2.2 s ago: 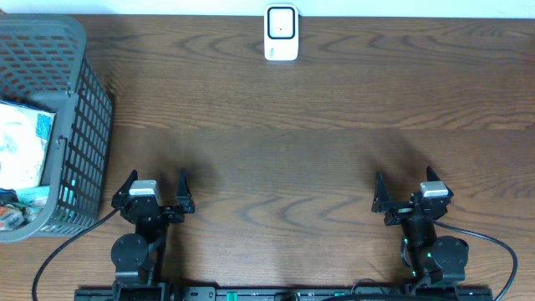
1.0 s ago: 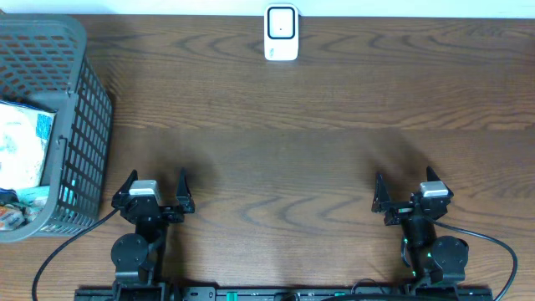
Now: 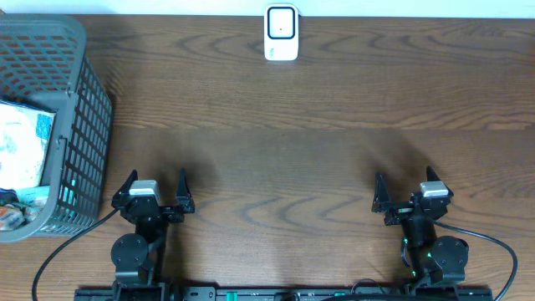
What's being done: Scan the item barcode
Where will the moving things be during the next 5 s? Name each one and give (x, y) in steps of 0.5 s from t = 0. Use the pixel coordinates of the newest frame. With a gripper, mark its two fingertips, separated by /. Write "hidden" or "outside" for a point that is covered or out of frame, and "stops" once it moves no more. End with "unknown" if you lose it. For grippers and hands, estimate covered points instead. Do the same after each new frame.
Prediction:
robot's left gripper: (139, 172)/(183, 171) (154, 170)/(194, 172) (160, 165)/(206, 199) (130, 114)/(188, 149) outside/(70, 8) outside/(2, 71) outside/(22, 102) (0, 172)/(41, 143) (38, 190)/(72, 165) (44, 197)/(75, 171) (35, 208)/(54, 190)

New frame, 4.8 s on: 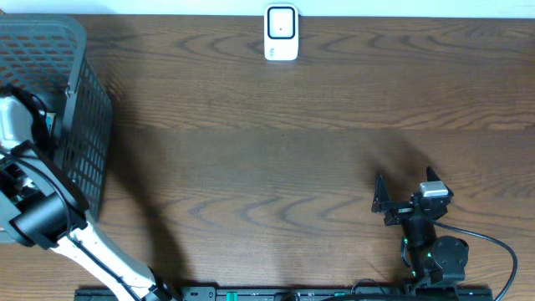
light teal wipes packet: hidden hidden (40, 144) (25, 108) (52, 61) (236, 64) (278, 115) (292, 108) (294, 106) (305, 116) (307, 118)
robot's left gripper: (32, 205)/(62, 177) (49, 199)/(51, 198) (46, 173)/(47, 171) outside (58, 61)/(59, 59) (235, 65)/(237, 64) (280, 108)/(282, 108) (293, 102)/(295, 102) (292, 101)/(304, 103) (290, 96)/(308, 99) (274, 82)/(275, 82)

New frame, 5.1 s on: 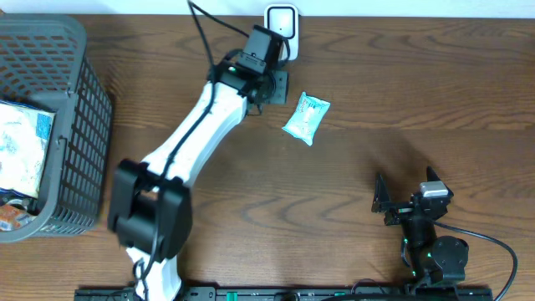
robot's left gripper: (272, 89)/(274, 89) (271, 113)/(272, 113) (282, 120)/(284, 120) (280, 116)/(281, 116) (280, 123)/(282, 123) (287, 128)/(288, 128) (287, 128)/(288, 128) (285, 104)/(287, 104) (208, 51)/(233, 46) (57, 74)/(88, 54) (3, 146)/(19, 115)

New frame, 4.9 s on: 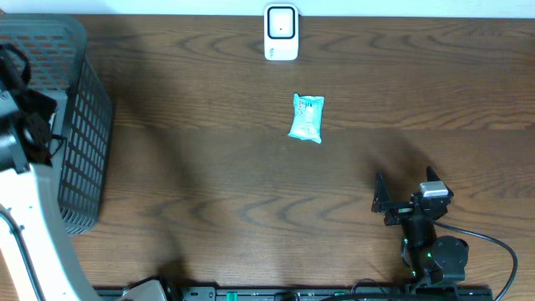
small teal tissue pack: hidden hidden hidden hidden hidden hidden hidden hidden (29, 125) (162, 100) (239, 99)
robot's left gripper: (7, 137)/(24, 106) (3, 183)/(13, 153) (18, 209)/(27, 183) (34, 221)/(41, 196) (39, 225)/(46, 201) (40, 219)/(42, 212) (43, 215)/(43, 213) (6, 185)/(6, 182) (3, 129)/(3, 127) (168, 88)/(168, 87) (229, 100)/(230, 99)

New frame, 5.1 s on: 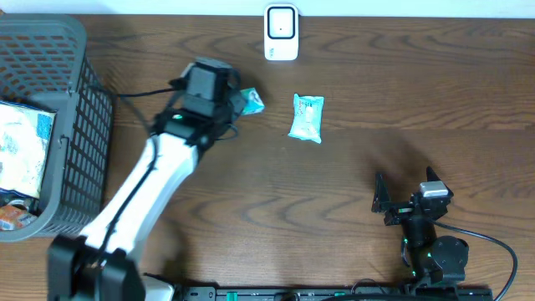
small teal tissue pack: (247, 102) (273, 110) (289, 105) (296, 107) (292, 106) stops
robot's left gripper: (236, 102)/(237, 100) (262, 110)/(263, 109) (283, 105)/(289, 98) (298, 102)/(307, 98) (272, 113)/(282, 111) (275, 126)/(284, 124) (294, 128)/(302, 127) (290, 98)/(300, 99) (244, 83)/(265, 82) (251, 93)/(276, 93) (261, 106)/(284, 107)

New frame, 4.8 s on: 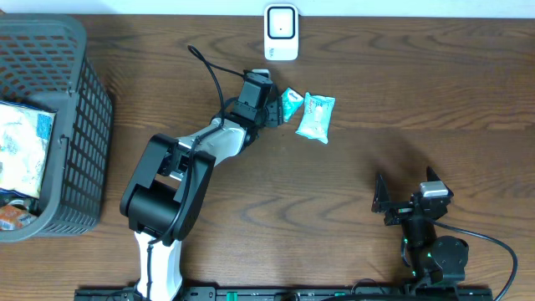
light teal wipes packet: (316, 117) (316, 117) (316, 117) (317, 118) (319, 120) (319, 120) (326, 118) stops
small teal tissue pack: (289, 104) (292, 106) (292, 107) (295, 109) (297, 115) (287, 118) (303, 120) stops
robot's left gripper: (256, 104)/(280, 104) (272, 109)/(291, 111) (276, 110)/(288, 111) (286, 116)/(287, 116) (285, 120)/(286, 120) (277, 118)/(279, 118) (295, 128)/(296, 128) (293, 126)/(300, 127) (282, 117)/(292, 118) (285, 119)/(294, 119) (299, 115)/(302, 115)

